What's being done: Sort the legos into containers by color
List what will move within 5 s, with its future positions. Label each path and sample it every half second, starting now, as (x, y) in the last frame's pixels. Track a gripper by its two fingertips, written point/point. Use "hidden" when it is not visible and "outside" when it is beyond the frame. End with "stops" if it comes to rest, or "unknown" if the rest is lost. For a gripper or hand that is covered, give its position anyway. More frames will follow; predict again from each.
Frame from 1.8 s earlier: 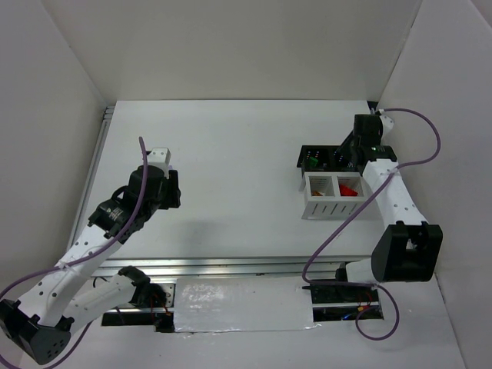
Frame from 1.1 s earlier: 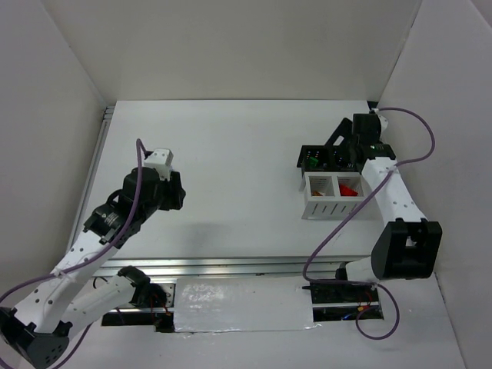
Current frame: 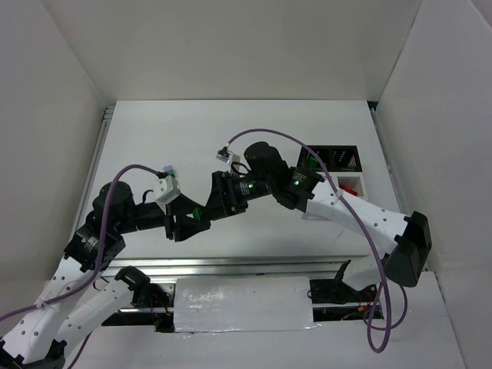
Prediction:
green lego brick: (198, 214) (198, 215) (197, 217) (201, 217) (201, 220) hidden hidden hidden (298, 166) (313, 161) (313, 161)
robot's left gripper: (206, 208)/(211, 225) (205, 210)/(210, 226) (204, 211)/(209, 227) (208, 207)/(212, 225) (206, 210)/(210, 228) (207, 208)/(212, 225) (210, 204)/(216, 222) (192, 184)/(211, 204) (168, 178)/(195, 188) (147, 188)/(177, 189) (139, 187)/(170, 185)
robot's right gripper: (199, 219)/(211, 217) (203, 222)/(203, 222) (202, 223)/(205, 223) (191, 216)/(205, 217) (189, 217)/(204, 218) (185, 220)/(204, 220) (194, 217)/(203, 217) (212, 202)/(220, 203) (289, 148)/(299, 152) (320, 147)/(329, 151) (323, 147)/(332, 152)

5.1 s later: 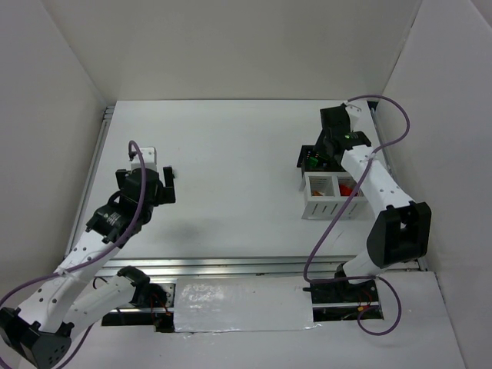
lavender lego brick: hidden hidden hidden hidden hidden hidden hidden (256, 190) (261, 201) (261, 204) (285, 179)
green lego brick: (170, 174) (170, 174) (170, 174) hidden (170, 176) hidden hidden hidden (254, 204) (254, 205) (248, 200)
robot's left gripper: (138, 187)/(169, 185) (137, 187)/(168, 185) (137, 187)/(167, 185) (149, 181)/(175, 171) (159, 179)/(177, 173) (168, 177)/(175, 175) (194, 175)/(204, 175) (242, 185)/(250, 195) (254, 198)/(259, 210) (253, 199)/(259, 211) (244, 192)/(251, 203)
robot's right gripper: (323, 147)/(332, 151) (324, 147)/(333, 152) (317, 148)/(337, 157) (285, 144)/(311, 151) (274, 162)/(300, 164) (272, 166)/(297, 167) (285, 156)/(309, 162) (284, 170)/(302, 171) (261, 193)/(279, 195) (255, 199)/(262, 199) (286, 174)/(293, 176)

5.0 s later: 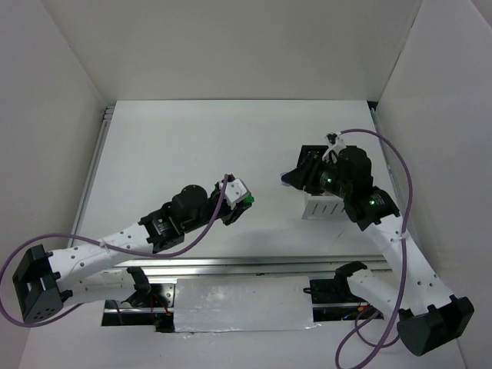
lavender lego brick: (285, 179) hidden (340, 158) (343, 159) (343, 159) (343, 161) (341, 159) hidden hidden hidden hidden
green lego brick: (248, 200) hidden hidden hidden hidden hidden hidden hidden (197, 188) (198, 188) (227, 188)
robot's left gripper: (244, 193)/(251, 204) (213, 176)/(226, 179) (169, 188)/(182, 189) (170, 189)/(183, 190) (169, 189)/(182, 190) (169, 189)/(182, 190) (169, 189)/(182, 190) (170, 189)/(183, 190) (185, 188)/(197, 191) (192, 188)/(203, 192) (223, 183)/(230, 191)
robot's right gripper: (284, 175)/(291, 178) (337, 151)/(345, 157) (351, 153)/(359, 159) (349, 153)/(357, 159) (349, 152)/(357, 159) (344, 153)/(352, 158) (336, 151)/(344, 156) (347, 152)/(356, 158) (336, 144)/(357, 159) (333, 146)/(347, 156) (260, 162)/(275, 164)

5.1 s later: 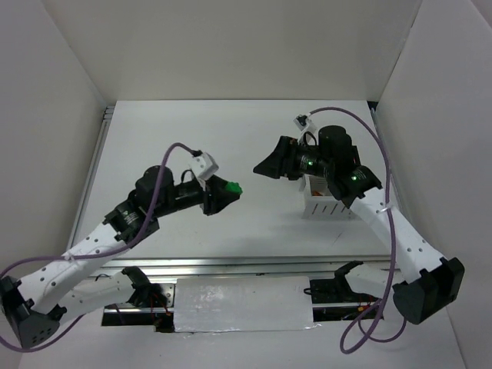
green lego brick: (234, 188) (268, 205) hidden hidden hidden hidden (323, 148) (317, 153) (314, 158) (310, 158) (309, 160)
robot's left gripper: (233, 186)/(240, 196) (267, 199)/(270, 212) (265, 194)/(269, 207) (259, 191)/(266, 210) (216, 164)/(245, 176) (153, 195)/(184, 197) (143, 195)/(174, 194) (147, 193)/(178, 193) (150, 192)/(180, 193) stops
robot's right gripper: (255, 167)/(269, 168) (258, 188)/(271, 187) (261, 197)/(274, 196) (255, 200)/(261, 200) (296, 164)/(304, 168) (329, 141)/(337, 146) (323, 141)/(332, 146) (314, 150)/(323, 154) (314, 151)/(322, 155) (307, 153)/(315, 156) (307, 154)/(316, 158)

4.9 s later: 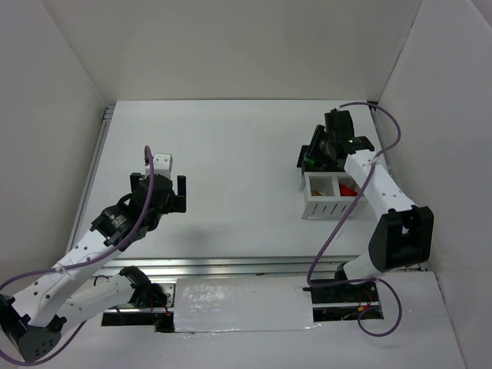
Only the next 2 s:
robot's left gripper: (152, 192)/(182, 194) (152, 192)/(182, 194) (152, 192)/(182, 194) (135, 190)/(165, 184) (90, 177)/(123, 162)
robot's right gripper: (307, 154)/(315, 158) (308, 153)/(317, 156) (308, 147)/(327, 154) (311, 138)/(337, 147) (352, 164)/(381, 172)

